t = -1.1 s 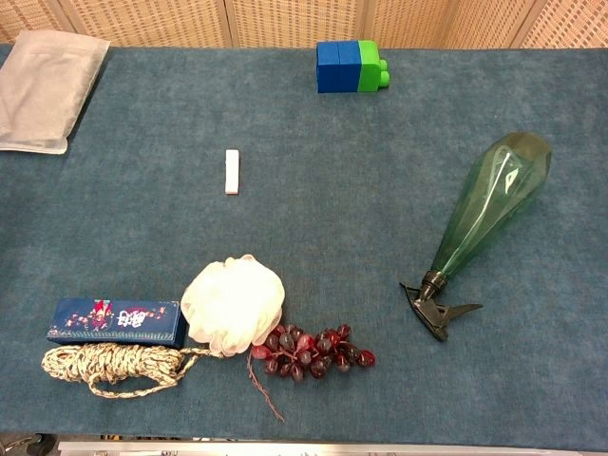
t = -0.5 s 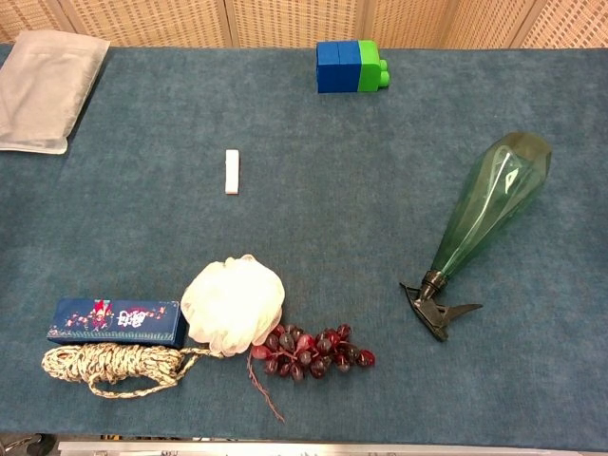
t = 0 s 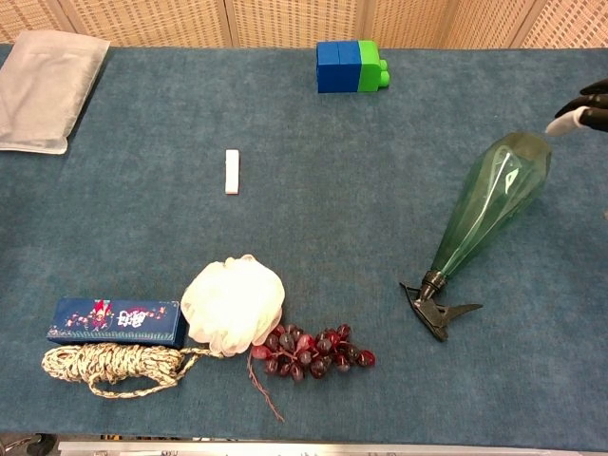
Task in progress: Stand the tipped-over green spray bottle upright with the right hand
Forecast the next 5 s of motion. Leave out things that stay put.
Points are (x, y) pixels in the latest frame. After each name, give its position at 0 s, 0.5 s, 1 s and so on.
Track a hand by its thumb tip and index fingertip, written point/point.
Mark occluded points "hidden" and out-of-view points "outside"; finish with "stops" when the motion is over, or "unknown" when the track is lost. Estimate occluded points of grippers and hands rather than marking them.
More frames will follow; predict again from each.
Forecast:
green spray bottle: (485, 219) (485, 219) (485, 219) (485, 219) (485, 219) (485, 219) (488, 221) (488, 218) (485, 208) (475, 192) (466, 162)
right robot hand: (606, 216)/(548, 131) (537, 216)/(456, 136) (514, 221)/(425, 162) (512, 235)/(424, 184) (504, 242)/(416, 196) (501, 244)/(415, 199) (501, 246)/(444, 217) (498, 244)/(448, 213) (494, 236)/(450, 201) (483, 220)/(447, 174) (467, 191)/(445, 134)

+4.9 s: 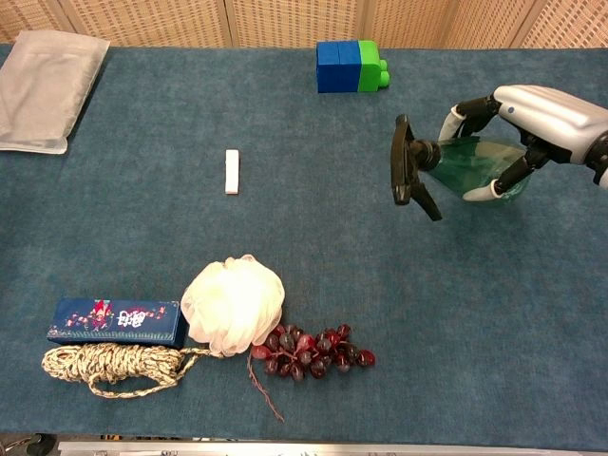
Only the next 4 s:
green spray bottle: (463, 168) (482, 138) (492, 130) (488, 137) (484, 138) (481, 145) stops
right robot hand: (465, 198)/(441, 141) (476, 166)/(463, 107) (487, 150)/(479, 97) (485, 157)/(476, 108) (477, 162)/(469, 113) (474, 171)/(464, 117) (479, 177)/(471, 93) (494, 177)/(490, 75) (545, 177)/(547, 55)

